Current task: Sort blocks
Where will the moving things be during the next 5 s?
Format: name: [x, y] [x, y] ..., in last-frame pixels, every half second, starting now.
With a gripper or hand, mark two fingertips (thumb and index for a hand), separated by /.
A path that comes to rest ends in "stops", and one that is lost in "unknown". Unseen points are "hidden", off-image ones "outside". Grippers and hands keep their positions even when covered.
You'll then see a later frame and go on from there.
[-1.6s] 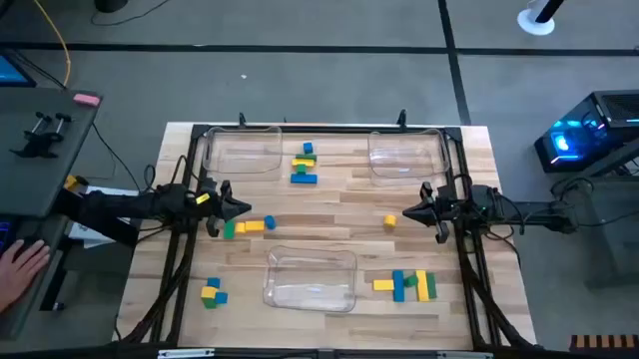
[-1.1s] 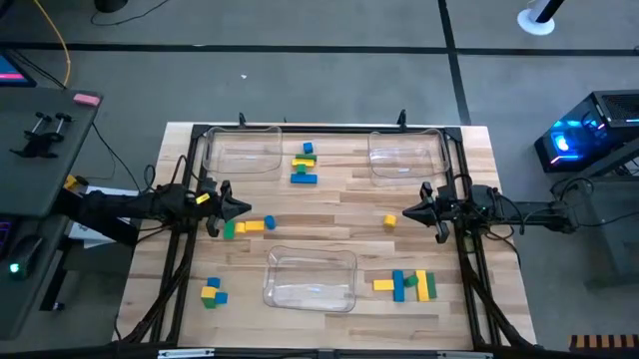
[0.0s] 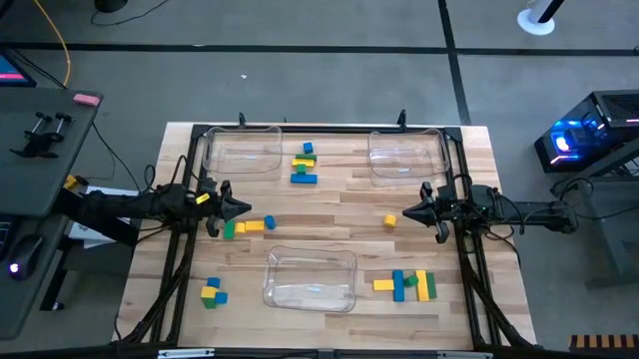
robot's left gripper: [251, 208]/[251, 208] [251, 208]/[251, 208] [251, 208]/[251, 208] [232, 162]/[232, 162] [268, 145]/[268, 145] [269, 191]/[270, 191] [267, 213]/[266, 226] [272, 211]/[271, 227] [273, 211]/[273, 226] [272, 214]/[270, 228] [272, 218]/[271, 224]

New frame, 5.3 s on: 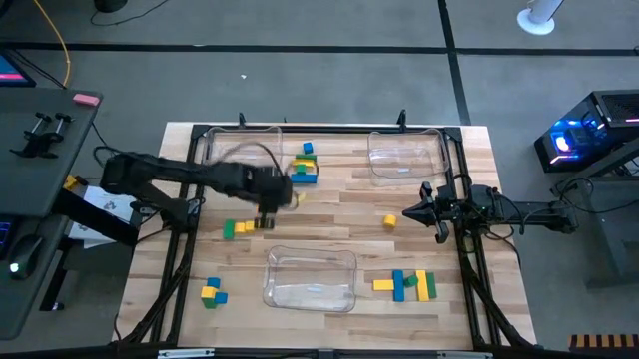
hand on the left: outside outside outside outside [286, 357]/[277, 334] [287, 350]/[278, 328] [288, 344]/[279, 323] [288, 344]/[280, 323] [288, 345]/[280, 324] [288, 346]/[281, 325] outside
robot's left gripper: [279, 194]/[279, 201] [239, 139]/[243, 145] [239, 137]/[245, 147] [284, 127]/[292, 138] [303, 128]/[308, 141] [305, 138]/[309, 150] [303, 139]/[308, 150] [304, 140]/[308, 148] [305, 142]/[307, 146] [311, 125]/[313, 129] [294, 118]/[297, 122]

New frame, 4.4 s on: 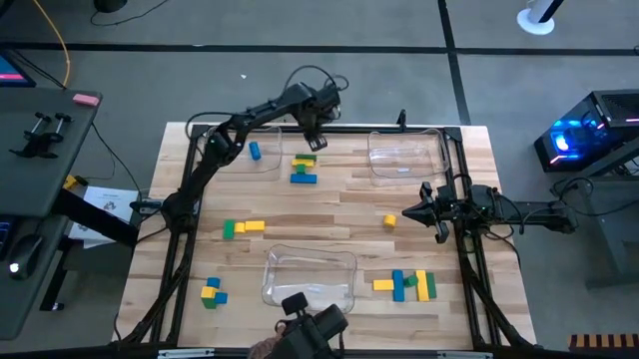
yellow rectangular block: [209, 293] [209, 293] [209, 293] [209, 293] hidden hidden hidden [208, 293] [209, 279] hidden hidden
green rectangular block: [210, 301] [210, 301] [210, 301] [210, 301] hidden hidden hidden [209, 301] [189, 312] [176, 319] [176, 319]
robot's left gripper: [309, 131]/[311, 135] [300, 114]/[302, 118] [260, 153]/[264, 155] [245, 146]/[255, 155] [250, 221]/[253, 233] [225, 284]/[218, 301] [225, 292]/[219, 309] [223, 290]/[218, 307] [222, 292]/[222, 293] [243, 241]/[243, 241] [236, 268]/[237, 270]

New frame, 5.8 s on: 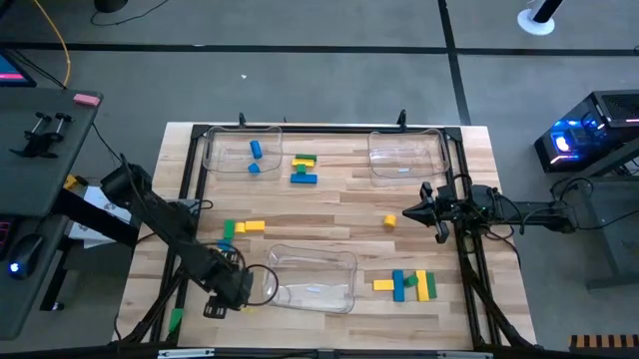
robot's left gripper: [232, 282]/[228, 300] [229, 288]/[225, 306] [227, 291]/[226, 298] [259, 207]/[261, 215] [251, 147]/[256, 156] [241, 175]/[253, 185] [217, 227]/[232, 233] [215, 241]/[230, 246] [220, 244]/[232, 247] [235, 238]/[240, 240] [261, 163]/[265, 166]

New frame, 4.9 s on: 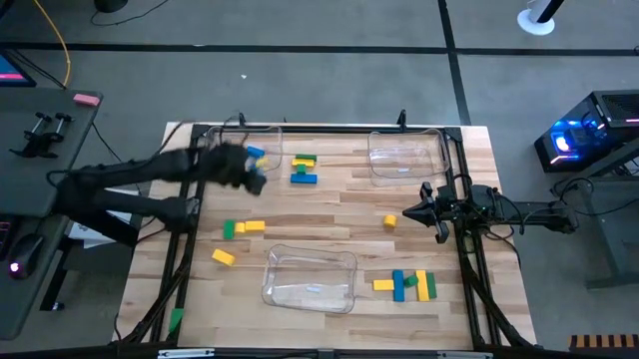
long blue block: [304, 178] [304, 178] [304, 178] [304, 178] [304, 178] [300, 175] [280, 159] [261, 142] [262, 143] hidden [266, 147]
robot's left gripper: [259, 176]/[264, 178] [256, 152]/[264, 158] [285, 150]/[291, 159] [320, 167]/[320, 181] [310, 170]/[310, 183] [309, 177]/[309, 181] [320, 142]/[321, 147] [263, 134]/[266, 136] [256, 130]/[267, 138] [289, 139]/[288, 149] [272, 140]/[266, 149]
robot's right gripper: [403, 213]/[403, 213] [403, 213]/[403, 213] [403, 213]/[403, 213] [403, 213]/[403, 213] [403, 213]/[403, 213] [403, 213]/[403, 213] [403, 214]/[403, 213] [403, 214]/[403, 213] [403, 214]/[403, 213] [403, 214]/[403, 213] [422, 170]/[422, 170]

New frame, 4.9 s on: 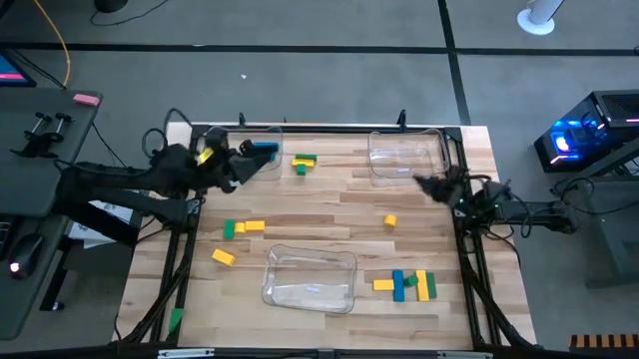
long blue block: [398, 286] [398, 286] [398, 286] [398, 286] [398, 286] [398, 286] [398, 287] [397, 287] [389, 278] [348, 230] [307, 183]
robot's left gripper: [277, 145]/[270, 154] [261, 127]/[255, 137] [249, 161]/[241, 172] [245, 163]/[237, 174] [246, 163]/[238, 174] [248, 165]/[241, 176] [248, 166]/[241, 177] [248, 166]/[241, 177] [248, 165]/[242, 175] [248, 163]/[242, 174] [247, 157]/[242, 168]
robot's right gripper: [414, 175]/[414, 175] [396, 234]/[396, 234] [396, 273]/[398, 272] [388, 266]/[403, 265] [389, 268]/[404, 268] [390, 269]/[405, 270] [385, 274]/[400, 274] [387, 276]/[401, 276] [392, 275]/[400, 275] [378, 250]/[386, 248] [317, 167]/[325, 165]

